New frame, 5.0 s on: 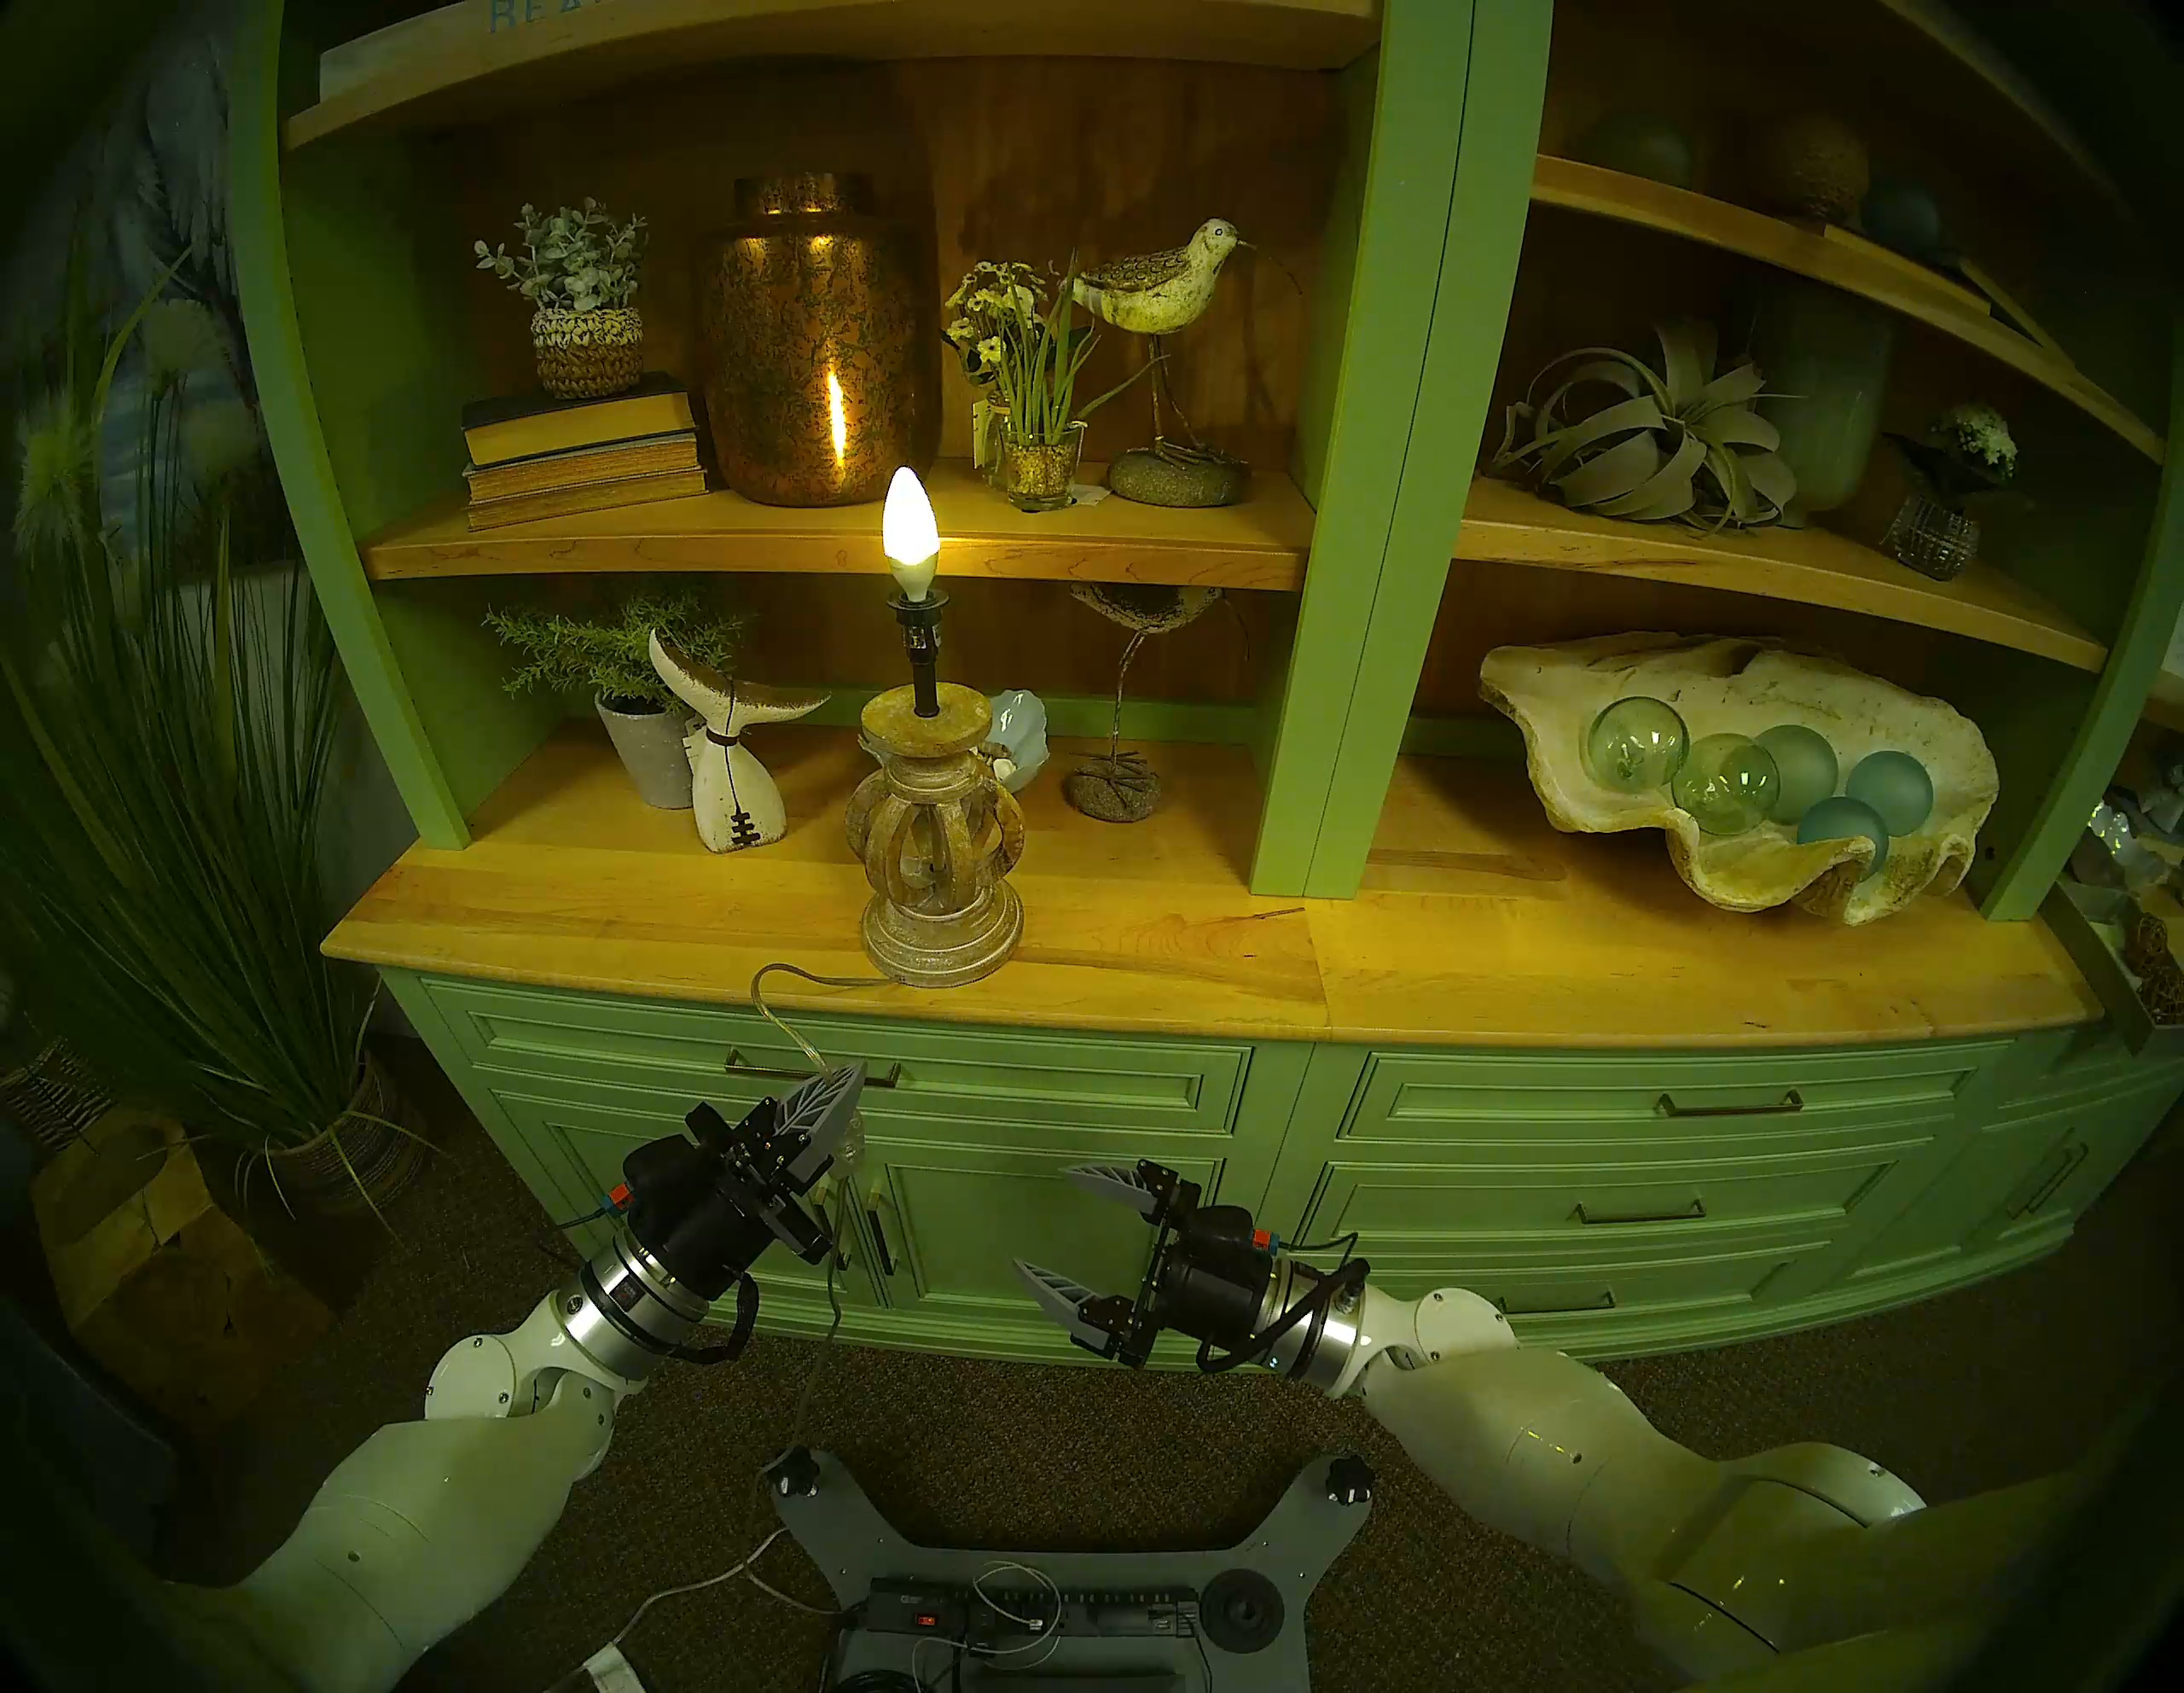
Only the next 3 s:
lamp cable with inline switch: (843, 1157) (840, 1160) (840, 1161) (840, 1163) (829, 1183) (861, 1210) (891, 1209)
robot's left gripper: (814, 1103)/(816, 1105) (813, 1106)/(816, 1108) (813, 1107)/(816, 1110) (814, 1107)/(816, 1109) (813, 1107)/(817, 1111) (723, 1128)/(789, 1188) (658, 1206)/(727, 1253)
robot's right gripper: (1105, 1197)/(1071, 1282) (1166, 1281)/(1116, 1364) (1220, 1336)/(1162, 1418) (1337, 1291)/(1270, 1358) (1372, 1296)/(1295, 1363) (1402, 1308)/(1313, 1376) (1415, 1319)/(1315, 1386)

